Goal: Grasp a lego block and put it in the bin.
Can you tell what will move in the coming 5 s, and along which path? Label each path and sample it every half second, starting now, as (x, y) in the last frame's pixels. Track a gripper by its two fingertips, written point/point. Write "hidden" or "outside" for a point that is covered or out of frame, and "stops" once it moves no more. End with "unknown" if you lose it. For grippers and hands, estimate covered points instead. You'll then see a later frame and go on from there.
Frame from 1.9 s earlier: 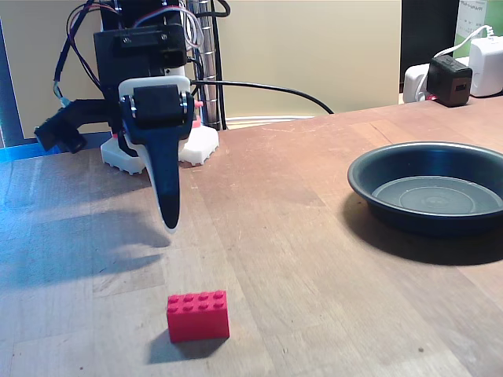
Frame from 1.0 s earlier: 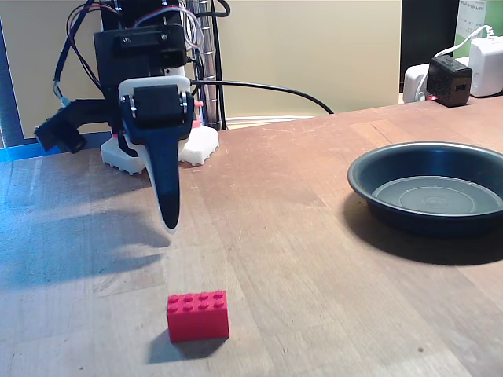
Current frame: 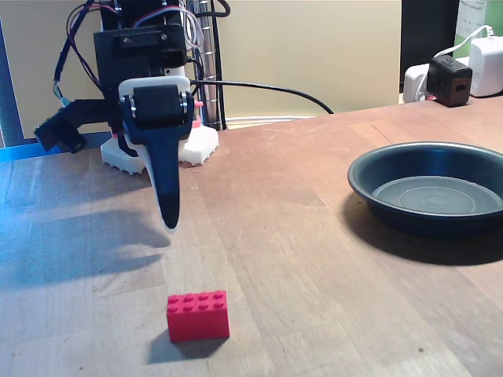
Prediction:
red lego block: (198, 317) (198, 317) (198, 317) (198, 317) (198, 317) (198, 316) (199, 315) (200, 314) (201, 307) (201, 296) (222, 252)
black and white gripper: (171, 226)/(171, 232) (174, 228)/(173, 232) (171, 181)/(169, 180) (186, 186)/(180, 180) (204, 226)/(192, 212) (213, 265)/(197, 242) (211, 294)/(196, 267) (210, 323)/(195, 292) (209, 326)/(194, 296) (208, 313)/(194, 285) (229, 265)/(215, 243)

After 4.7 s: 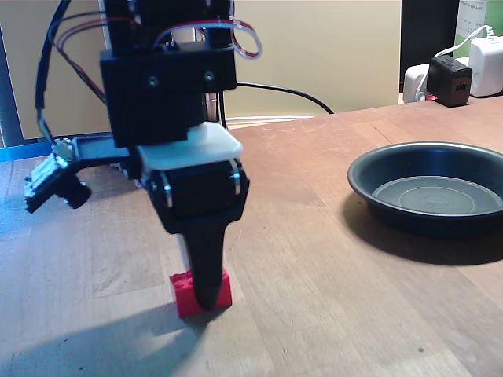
red lego block: (201, 292) (236, 225) (271, 158) (322, 144) (377, 143) (423, 152) (443, 181) (449, 194) stops
black and white gripper: (207, 307)/(194, 281) (244, 237)/(229, 218) (280, 167)/(264, 154) (331, 152)/(315, 141) (385, 151)/(370, 140) (432, 161)/(417, 149) (454, 180)/(431, 165) (439, 190)/(415, 173) (376, 188)/(357, 175) (294, 183)/(278, 175) (211, 177)/(200, 175)

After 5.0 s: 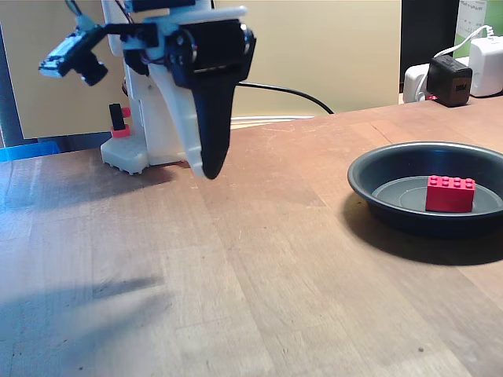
black and white gripper: (211, 177)/(200, 175) (189, 198)/(182, 197) (167, 219)/(163, 220) (145, 240)/(145, 242) (151, 235)/(152, 238) (157, 230)/(158, 234) (161, 226)/(163, 231) stops

